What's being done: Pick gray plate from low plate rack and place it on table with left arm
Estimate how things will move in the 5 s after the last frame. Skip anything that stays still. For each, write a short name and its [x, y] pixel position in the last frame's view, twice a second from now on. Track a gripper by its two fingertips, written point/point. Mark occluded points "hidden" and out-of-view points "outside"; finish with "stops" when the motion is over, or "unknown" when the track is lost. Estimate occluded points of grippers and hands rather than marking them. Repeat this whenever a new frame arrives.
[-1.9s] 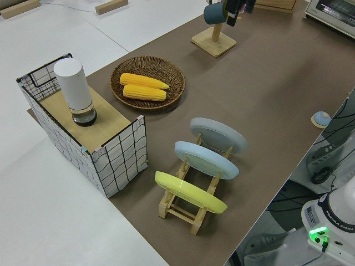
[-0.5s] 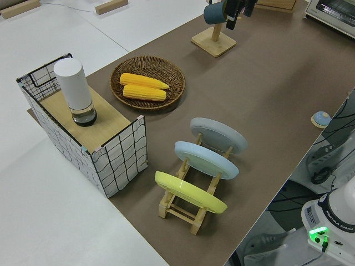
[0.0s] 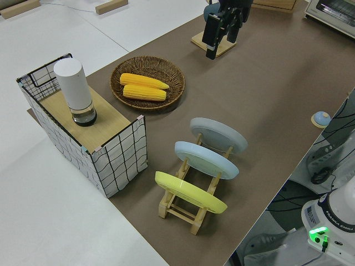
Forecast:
gray plate: [219, 136] [219, 136] [219, 136] [219, 136] [219, 136] [220, 134] [222, 130] [225, 127] [231, 108] [239, 89] [247, 72]
black robot gripper: [210, 58]/[231, 42] [209, 85]/[228, 67] [208, 113]/[225, 93] [207, 134]/[223, 113] [209, 141]/[221, 122] [213, 138]/[221, 123] [216, 133]/[222, 122] [220, 127]/[222, 121] [227, 106]/[230, 99] [235, 86]/[238, 80] [243, 69]/[245, 63]

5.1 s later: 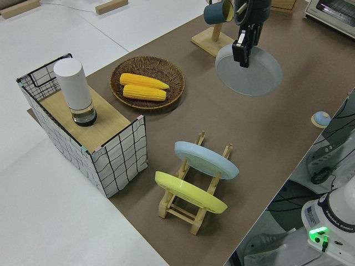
gray plate: [248, 70] [257, 62] [262, 69] [266, 76] [270, 84] [268, 88] [265, 91] [263, 93] [260, 96] [258, 101] [255, 105]
black robot gripper: [244, 66]/[246, 61] [253, 59]/[255, 53] [257, 66]/[259, 60] [262, 74]/[263, 69] [266, 81]/[267, 77] [264, 86]/[265, 82] [261, 90]/[263, 85] [259, 93]/[261, 87] [256, 90]/[259, 83] [253, 73]/[259, 64] [249, 55]/[258, 45]

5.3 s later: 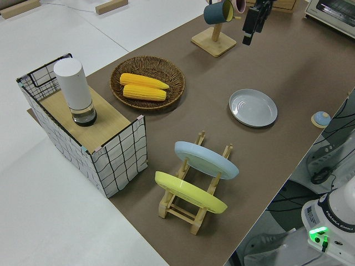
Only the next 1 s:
black robot gripper: [246, 44]/[257, 32] [247, 38]/[260, 25] [248, 32]/[262, 19]

